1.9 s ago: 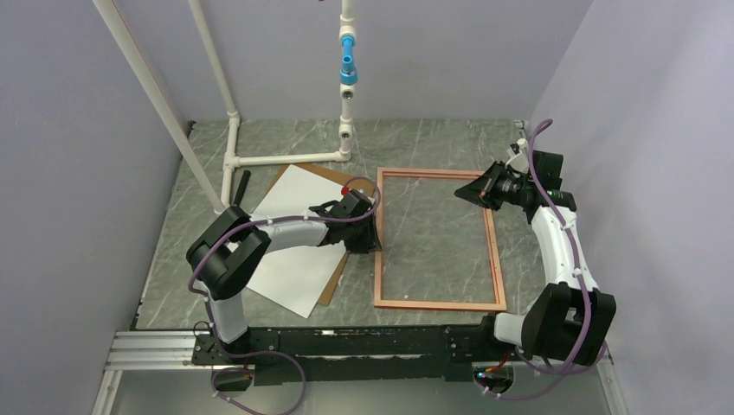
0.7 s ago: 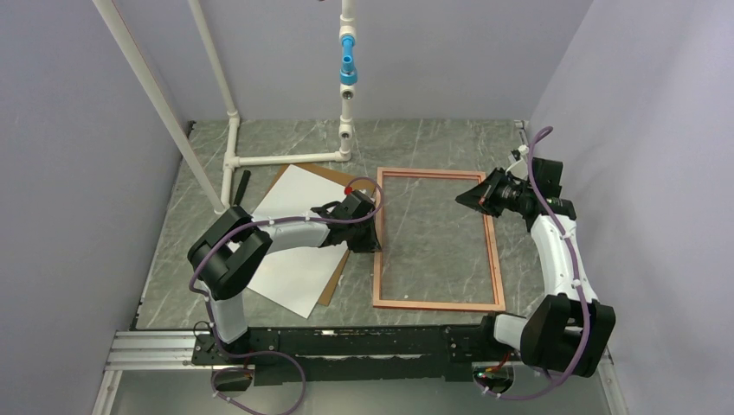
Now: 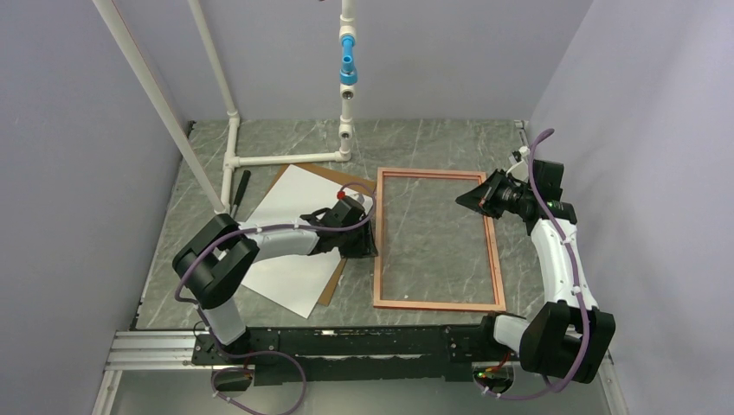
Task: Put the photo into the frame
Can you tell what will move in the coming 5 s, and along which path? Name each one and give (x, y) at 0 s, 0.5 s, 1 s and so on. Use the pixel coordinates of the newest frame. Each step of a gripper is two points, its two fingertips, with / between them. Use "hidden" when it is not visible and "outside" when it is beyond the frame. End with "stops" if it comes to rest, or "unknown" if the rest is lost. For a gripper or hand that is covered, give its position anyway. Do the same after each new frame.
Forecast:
robot's right gripper: (458, 199)/(458, 199) (457, 198)/(457, 198) (457, 199)/(457, 200) (457, 201)/(457, 202) (457, 203)/(457, 203) (462, 207)/(462, 207) (466, 213)/(467, 214) (457, 215)/(469, 223) (448, 215)/(474, 229) (451, 219)/(480, 232) (455, 223)/(485, 236)

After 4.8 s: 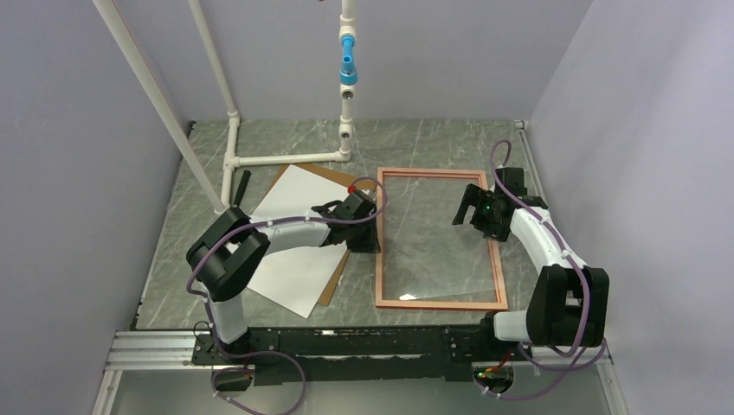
wooden picture frame: (438, 237) (438, 237) (438, 237) (438, 237) (438, 237) (440, 237) (440, 237) (430, 230) (424, 225) stops
clear glass pane: (437, 235) (437, 235) (437, 236) (438, 237) (438, 237) (440, 237) (440, 237) (430, 230) (424, 225) stops
robot's left gripper: (372, 251)/(379, 250) (372, 251)/(379, 250) (372, 251)/(379, 250) (372, 251)/(379, 250) (372, 251)/(380, 250) (365, 253)/(384, 251) (353, 255)/(375, 250) (351, 251)/(373, 246) (349, 252)/(371, 247) (354, 249)/(374, 246) (357, 248)/(376, 245)
robot's right gripper: (455, 222)/(484, 235) (457, 225)/(486, 238) (458, 226)/(488, 238) (466, 223)/(497, 235) (466, 223)/(498, 236) (464, 227)/(496, 239) (471, 228)/(500, 243) (461, 223)/(488, 237) (457, 220)/(486, 232) (449, 220)/(477, 231) (443, 225)/(472, 234)

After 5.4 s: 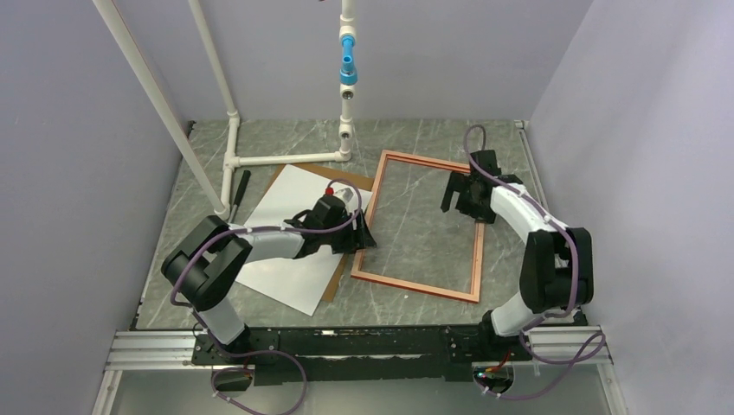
wooden picture frame: (425, 225) (433, 222) (438, 220) (436, 220) (435, 219) (434, 218) (441, 222) stops
clear glass pane: (425, 225) (433, 222) (438, 220) (436, 220) (435, 219) (434, 218) (441, 222) stops
robot's left gripper: (357, 249)/(376, 245) (375, 256)/(393, 254) (359, 256)/(378, 252) (321, 241)/(341, 235) (294, 243)/(319, 237) (292, 245)/(317, 239) (290, 247)/(316, 242) (284, 255)/(311, 250) (281, 262)/(308, 257) stops
robot's right gripper: (446, 210)/(476, 219) (477, 197)/(506, 213) (437, 209)/(467, 217) (388, 221)/(415, 223) (372, 235)/(384, 234) (378, 236)/(380, 236) (386, 244)/(392, 244) (368, 230)/(396, 232) (347, 225)/(373, 231) (345, 209)/(368, 221) (345, 201)/(365, 213)

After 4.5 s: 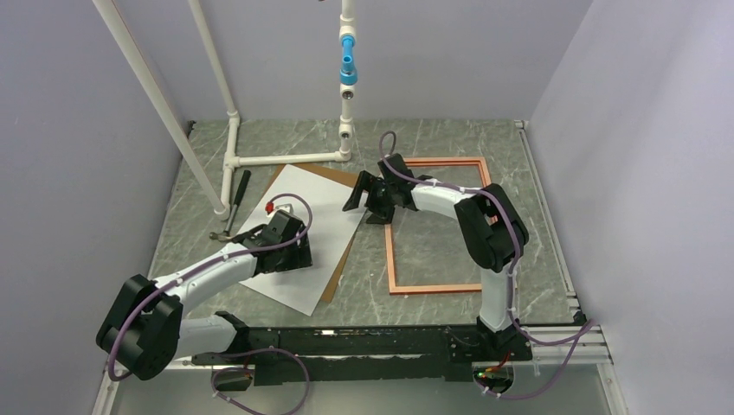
white photo sheet: (300, 238) (299, 237) (299, 236) (299, 235) (299, 235) (304, 236) (338, 244) (367, 240) stops
robot's left gripper: (282, 265)/(308, 261) (285, 264)/(311, 260) (286, 264)/(311, 259) (286, 264)/(311, 259) (286, 264)/(311, 259) (286, 253)/(314, 249) (287, 244)/(316, 241) (287, 246)/(316, 244) (288, 249)/(316, 247) (288, 252)/(317, 250) (288, 255)/(317, 253)
robot's right gripper: (345, 209)/(367, 220) (345, 201)/(365, 213) (346, 201)/(363, 212) (344, 199)/(358, 209) (344, 212)/(349, 215) (348, 214)/(349, 215) (377, 214)/(377, 214) (415, 206)/(416, 207) (410, 195)/(436, 200) (419, 228)/(446, 236) (414, 242)/(429, 253)

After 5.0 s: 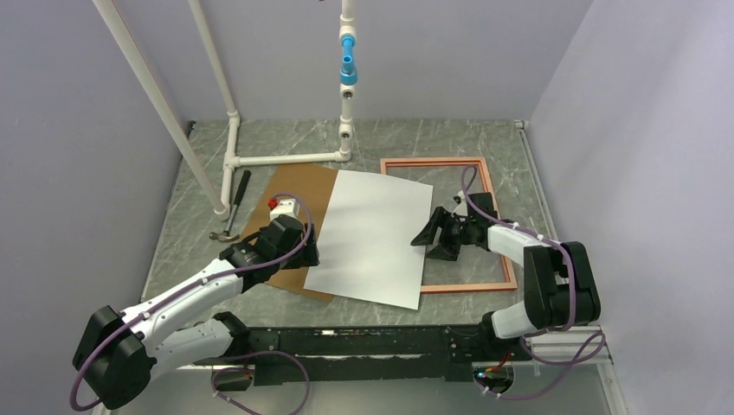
white photo sheet: (370, 238) (369, 238) (368, 238) (369, 241) (371, 243) (369, 244) (373, 241) (417, 215) (460, 188) (483, 182) (487, 195)
robot's left gripper: (288, 255)/(317, 253) (289, 254)/(318, 252) (289, 254)/(318, 252) (289, 254)/(318, 252) (289, 255)/(318, 253) (289, 256)/(318, 254) (289, 256)/(318, 254) (298, 255)/(326, 254) (342, 241)/(369, 242) (377, 253)/(400, 256) (379, 259)/(392, 260)
robot's right gripper: (413, 242)/(427, 254) (408, 242)/(416, 252) (407, 249)/(409, 252) (412, 238)/(412, 238) (415, 251)/(420, 253) (408, 247)/(416, 254) (409, 254)/(409, 254) (427, 218)/(428, 218) (474, 185)/(474, 186) (493, 182)/(494, 182) (492, 184)/(493, 184)

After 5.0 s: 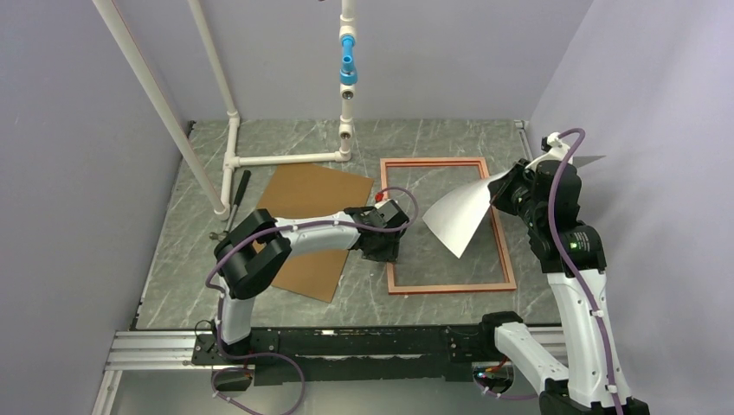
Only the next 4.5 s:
wooden picture frame: (443, 224) (434, 229) (429, 236) stops
white photo sheet: (487, 195) (475, 197) (459, 201) (437, 207) (412, 207) (396, 213) (401, 224) (409, 229) (415, 227) (417, 226)
clear glass pane: (443, 224) (434, 229) (429, 236) stops
robot's left gripper: (378, 259)/(393, 260) (376, 260)/(380, 261) (366, 266)/(371, 267) (350, 257)/(378, 260) (325, 249)/(356, 250) (303, 251)/(336, 247) (301, 251)/(335, 248) (307, 256)/(340, 254) (316, 258)/(348, 257) (317, 259)/(350, 258)
robot's right gripper: (493, 184)/(493, 184) (486, 184)/(486, 184) (473, 184)/(474, 184) (457, 186)/(457, 186) (433, 184)/(433, 184) (425, 196)/(426, 196) (438, 229)/(439, 229) (453, 233)/(454, 233) (460, 223)/(460, 223) (460, 229)/(460, 229)

